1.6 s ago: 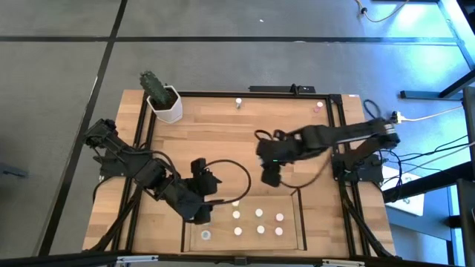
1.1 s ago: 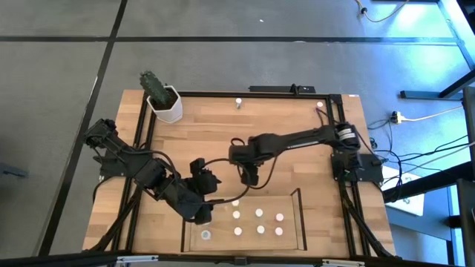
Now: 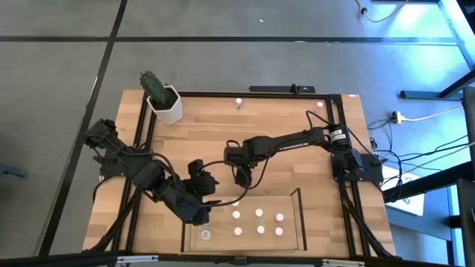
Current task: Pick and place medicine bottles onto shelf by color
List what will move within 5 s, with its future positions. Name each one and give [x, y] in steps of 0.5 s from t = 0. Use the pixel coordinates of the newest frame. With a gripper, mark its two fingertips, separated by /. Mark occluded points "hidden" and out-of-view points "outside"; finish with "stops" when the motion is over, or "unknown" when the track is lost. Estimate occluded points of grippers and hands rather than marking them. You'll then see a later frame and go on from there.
robot's left gripper: [218, 184]/[221, 200] [218, 184]/[221, 200] [207, 182]/[210, 198] [204, 170]/[208, 185] [220, 148]/[224, 162] [225, 143]/[227, 156] [241, 151]/[242, 164] [239, 155]/[240, 167] [243, 156]/[244, 168] [244, 159]/[244, 171] [244, 161]/[244, 172]
robot's right gripper: [242, 171]/[244, 162] [244, 170]/[246, 160] [251, 167]/[255, 156] [252, 180]/[256, 167] [270, 177]/[274, 162] [282, 198]/[280, 182] stops

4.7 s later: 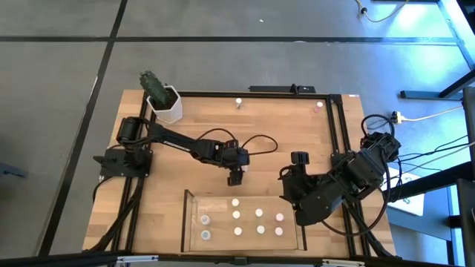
clear bottle with white cap: [243, 167] [243, 167] [243, 167] [246, 168] [246, 168] [246, 168] [246, 168] [246, 168] [241, 165] [235, 164] [226, 174]
robot's left gripper: [243, 159]/[244, 171] [243, 164]/[243, 173] [244, 166]/[244, 173] [247, 165]/[247, 173] [247, 164]/[247, 171] [247, 164]/[247, 172] [247, 165]/[247, 171] [247, 165]/[247, 170] [244, 161]/[245, 167] [237, 158]/[238, 164] [227, 168]/[227, 175]

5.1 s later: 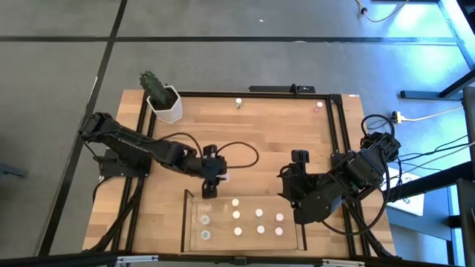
clear bottle with white cap: [224, 176] [215, 196] [212, 200] [213, 198] [212, 199] [217, 195] [223, 192] [212, 200] stops
robot's left gripper: [225, 172]/[226, 178] [216, 190]/[216, 196] [213, 194]/[213, 201] [215, 189]/[214, 196] [213, 194]/[212, 200] [219, 186]/[218, 192] [225, 189]/[223, 195] [215, 197]/[212, 203] [210, 197]/[208, 203] stops

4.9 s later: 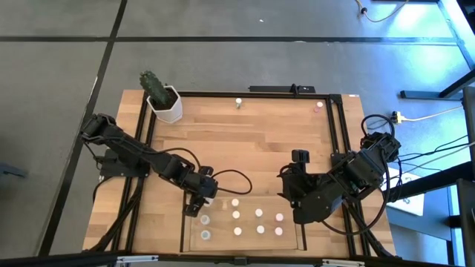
robot's left gripper: [210, 196]/[208, 202] [211, 196]/[209, 202] [211, 196]/[209, 202] [211, 195]/[208, 203] [211, 195]/[208, 204] [211, 194]/[208, 205] [219, 188]/[216, 200] [222, 163]/[222, 176] [223, 147]/[226, 159] [225, 128]/[230, 138] [230, 115]/[235, 124]
robot's right gripper: [278, 193]/[278, 177] [278, 193]/[278, 177] [278, 193]/[278, 177] [278, 193]/[278, 177] [278, 193]/[278, 177] [278, 193]/[278, 177] [278, 194]/[277, 178] [274, 197]/[274, 180] [269, 191]/[270, 174] [271, 147]/[276, 133] [274, 142]/[280, 130]

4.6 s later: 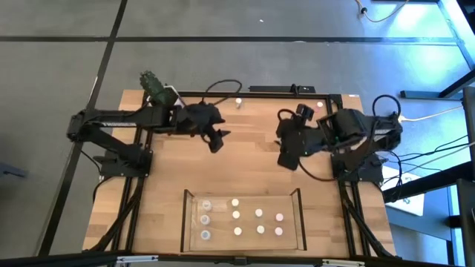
robot's left gripper: [225, 123]/[230, 133] [232, 112]/[238, 118] [238, 104]/[246, 107] [233, 107]/[241, 110] [234, 112]/[242, 115] [233, 115]/[241, 119] [235, 118]/[242, 124] [236, 126]/[242, 134] stops
robot's right gripper: [275, 142]/[279, 128] [274, 144]/[280, 133] [273, 149]/[277, 138] [261, 145]/[266, 135] [266, 132]/[271, 122] [303, 111]/[314, 105] [314, 113]/[324, 109] [315, 110]/[325, 107] stops

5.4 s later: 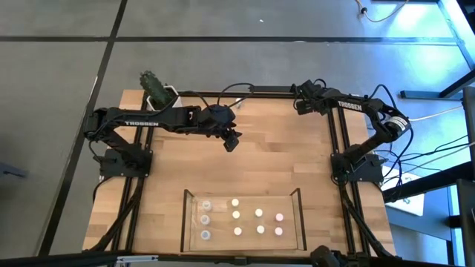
robot's right gripper: [314, 106]/[324, 104] [315, 108]/[324, 105] [316, 107]/[323, 106] [315, 108]/[322, 106] [314, 108]/[321, 105] [314, 106]/[321, 104] [314, 106]/[321, 104] [315, 106]/[320, 104] [314, 106]/[319, 104] [311, 99]/[316, 97] [297, 109]/[301, 105]

